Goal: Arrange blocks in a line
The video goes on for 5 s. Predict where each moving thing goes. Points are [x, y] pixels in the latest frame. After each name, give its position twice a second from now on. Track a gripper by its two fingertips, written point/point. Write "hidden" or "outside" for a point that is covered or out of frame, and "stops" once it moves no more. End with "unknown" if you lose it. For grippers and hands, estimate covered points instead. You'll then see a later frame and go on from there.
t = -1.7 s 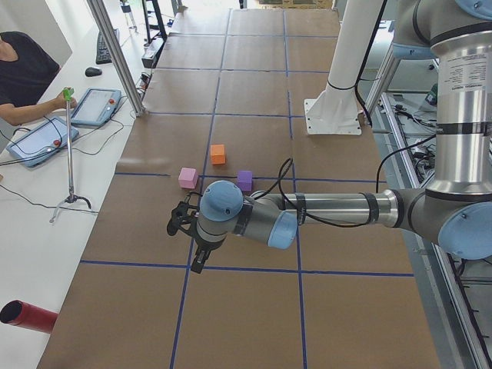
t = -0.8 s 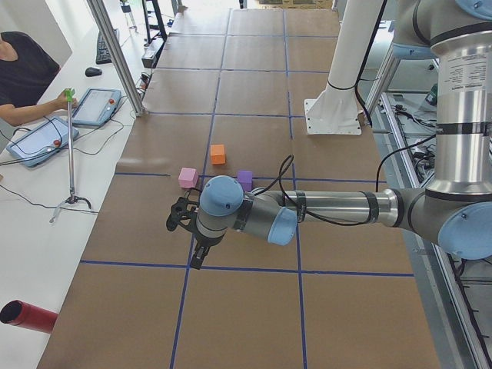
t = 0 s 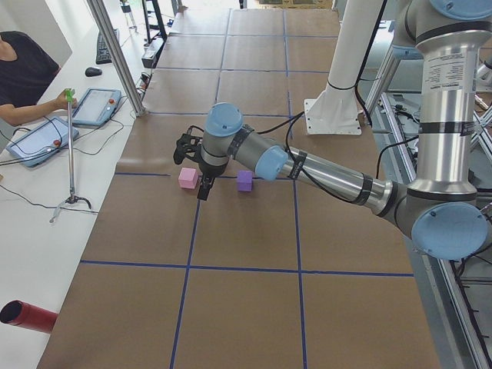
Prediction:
robot's left gripper: [202, 198]/[211, 174] [210, 154]/[215, 133] [212, 137]/[217, 120] [216, 145]/[220, 130] [221, 154]/[224, 138] [223, 158]/[224, 143] [222, 159]/[222, 144] [220, 159]/[221, 144] [218, 162]/[219, 147] stops

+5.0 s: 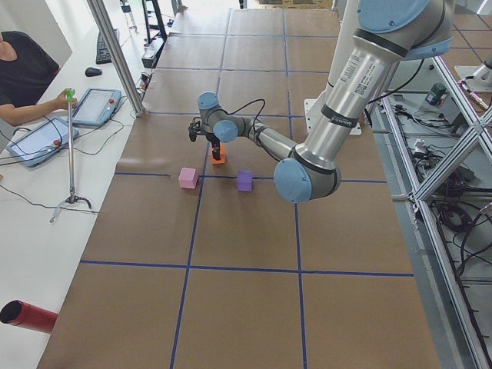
orange block: [218, 154] [213, 144] [209, 136] [207, 146] [206, 156] [204, 166] [202, 173] [206, 175] [209, 177] [211, 179] [214, 180]
robot's left gripper: [218, 160]/[219, 149] [216, 152]/[216, 143] [209, 140]/[210, 131] [208, 140]/[211, 131] [206, 157]/[209, 147] [203, 172]/[206, 162] [201, 180]/[204, 170] [204, 181]/[207, 171] [208, 182]/[210, 172] [211, 183]/[213, 173] [213, 187]/[215, 177]

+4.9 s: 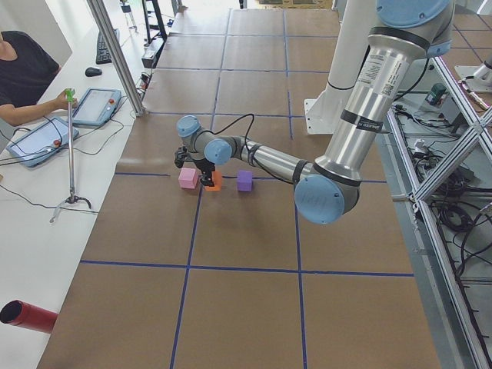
robot's left gripper: [212, 186]/[214, 176] [214, 187]/[216, 177] [217, 185]/[219, 175] [218, 187]/[221, 170] [218, 185]/[221, 169] [211, 172]/[215, 155] [188, 179]/[197, 160] [181, 239]/[195, 217] [192, 292]/[205, 264] [193, 302]/[201, 272] [191, 285]/[197, 257]

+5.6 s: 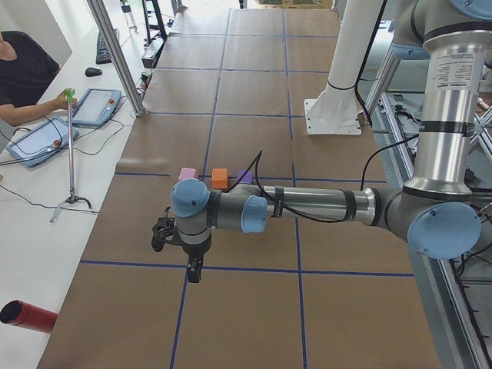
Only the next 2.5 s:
robot's left gripper: [197, 278]/[203, 250] [203, 282]/[209, 253] [206, 283]/[211, 255] [206, 283]/[212, 255] [203, 280]/[210, 252] [202, 279]/[209, 251]

